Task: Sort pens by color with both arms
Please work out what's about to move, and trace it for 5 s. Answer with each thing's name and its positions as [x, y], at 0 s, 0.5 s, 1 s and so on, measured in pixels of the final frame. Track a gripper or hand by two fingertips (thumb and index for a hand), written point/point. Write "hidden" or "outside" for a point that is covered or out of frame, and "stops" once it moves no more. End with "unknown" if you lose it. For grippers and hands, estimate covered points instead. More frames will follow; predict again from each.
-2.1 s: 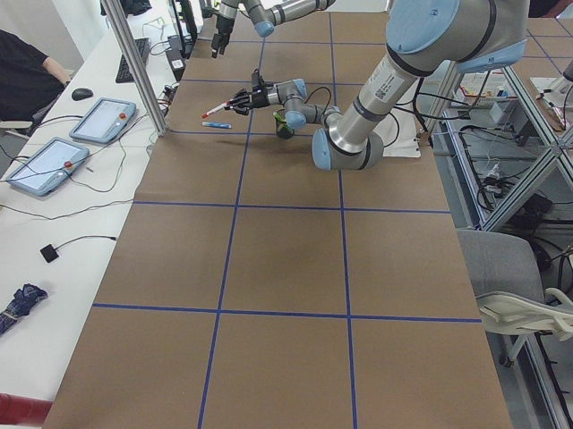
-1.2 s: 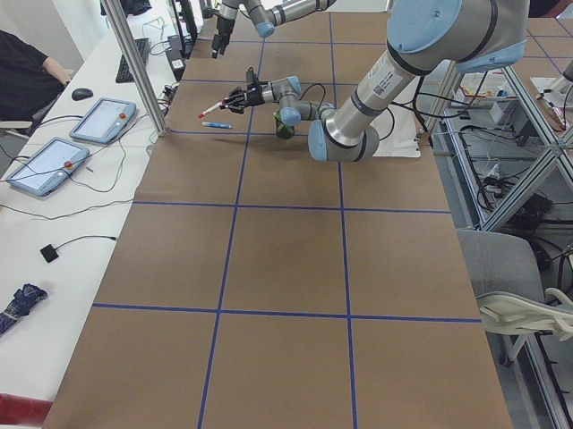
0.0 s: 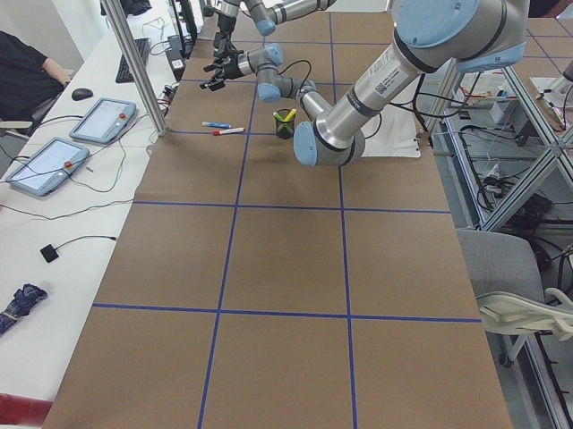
robot's left gripper: [201, 87]/[204, 72] [185, 102]/[191, 86] [177, 129]/[184, 112] [176, 147]/[184, 129] [178, 157]/[187, 138] stops
robot's right gripper: [216, 58]/[222, 55] [230, 59]/[237, 55] [250, 71]/[257, 66] [267, 87]/[273, 79] [274, 109]/[279, 97] [274, 115]/[278, 104] [275, 116]/[277, 106] [277, 117]/[278, 108] stops

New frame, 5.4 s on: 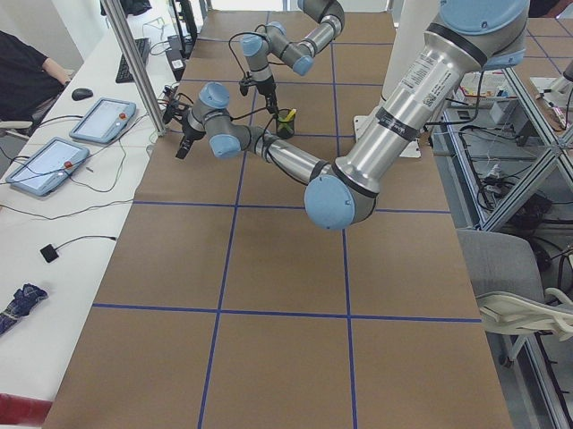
green highlighter: [283, 122] [282, 119] [279, 114] [264, 98] [254, 88] hidden hidden hidden hidden hidden hidden
robot's right gripper: [277, 118]/[278, 114] [276, 117]/[276, 115] [273, 105]/[273, 103] [263, 84]/[262, 82] [247, 77]/[247, 75] [225, 82]/[225, 80] [210, 97]/[210, 94] [207, 110]/[208, 107] [210, 118]/[211, 115] [213, 123]/[213, 120] [214, 125]/[214, 121]

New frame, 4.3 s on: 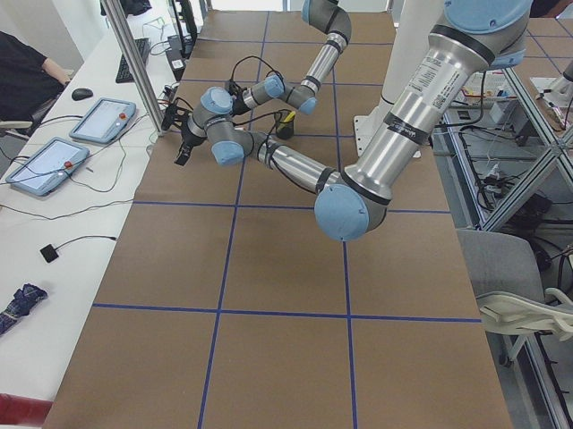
robot's left gripper: [177, 163]/[185, 142] [178, 166]/[185, 146] [179, 169]/[186, 149] [179, 165]/[186, 144] [187, 159]/[193, 138] [209, 144]/[212, 124] [237, 130]/[237, 113] [257, 124]/[256, 108] [270, 115]/[269, 101] [287, 116]/[286, 103] [296, 117]/[295, 107]
robot's right gripper: [212, 122]/[212, 119] [214, 124]/[214, 121] [214, 127]/[215, 118] [211, 123]/[211, 110] [206, 100]/[205, 90] [209, 78]/[210, 71] [216, 67]/[219, 61] [218, 64]/[223, 57] [221, 64]/[226, 58] stops

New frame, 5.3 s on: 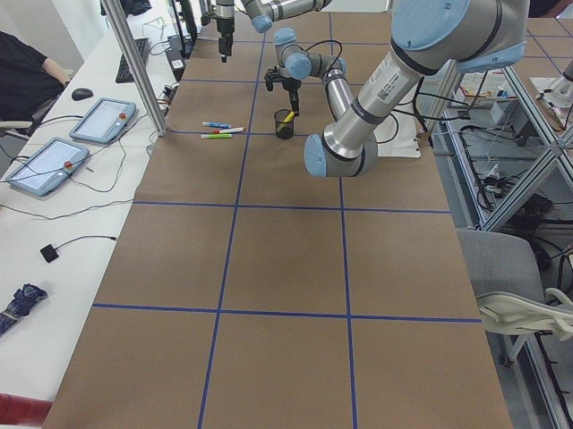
hand on the left: outside outside outside outside outside outside [43, 61]/[48, 67] [40, 80]/[47, 86] [40, 77]/[45, 83] stops
hand on the right: outside outside [53, 72]/[50, 79] [52, 70]/[49, 77] [51, 67]/[48, 72] [50, 63]/[46, 68] [49, 61]/[46, 66] outside outside outside outside

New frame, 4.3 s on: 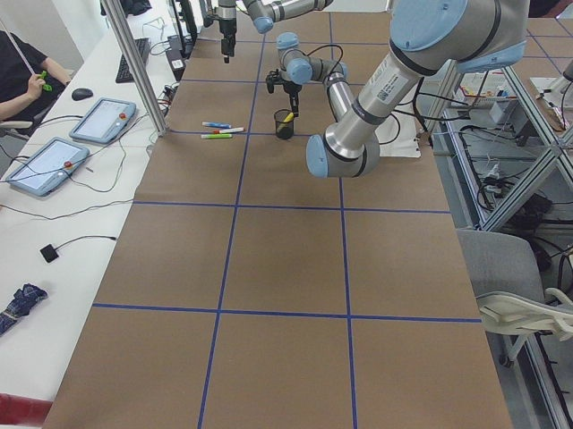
yellow highlighter: [285, 122] [284, 115] [283, 107] [282, 100] [258, 105] [232, 109] [207, 114] [201, 124] [200, 133] [205, 135] [207, 137]
robot's left gripper: [296, 117]/[296, 112] [296, 117]/[296, 114] [297, 106]/[297, 103] [295, 95]/[295, 92] [279, 87]/[278, 84] [247, 94]/[247, 91] [220, 114]/[220, 111] [210, 129]/[210, 125] [214, 135]/[214, 131] [219, 136]/[219, 133] [219, 140]/[220, 137]

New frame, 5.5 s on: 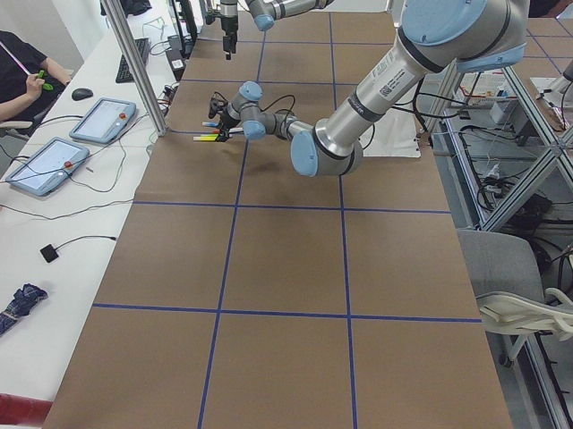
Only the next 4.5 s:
robot's left gripper: [217, 140]/[218, 130] [201, 135]/[204, 118] [183, 157]/[190, 139] [184, 195]/[192, 174] [201, 233]/[210, 210] [214, 268]/[228, 244] [218, 279]/[231, 253] [223, 292]/[233, 265] [245, 326]/[254, 295] [254, 334]/[261, 301]
robot's right gripper: [229, 60]/[234, 54] [228, 59]/[233, 53] [228, 48]/[232, 41] [243, 31]/[244, 23] [259, 26]/[260, 17] [266, 16]/[265, 7] [273, 8]/outside [285, 10]/[285, 2] stops

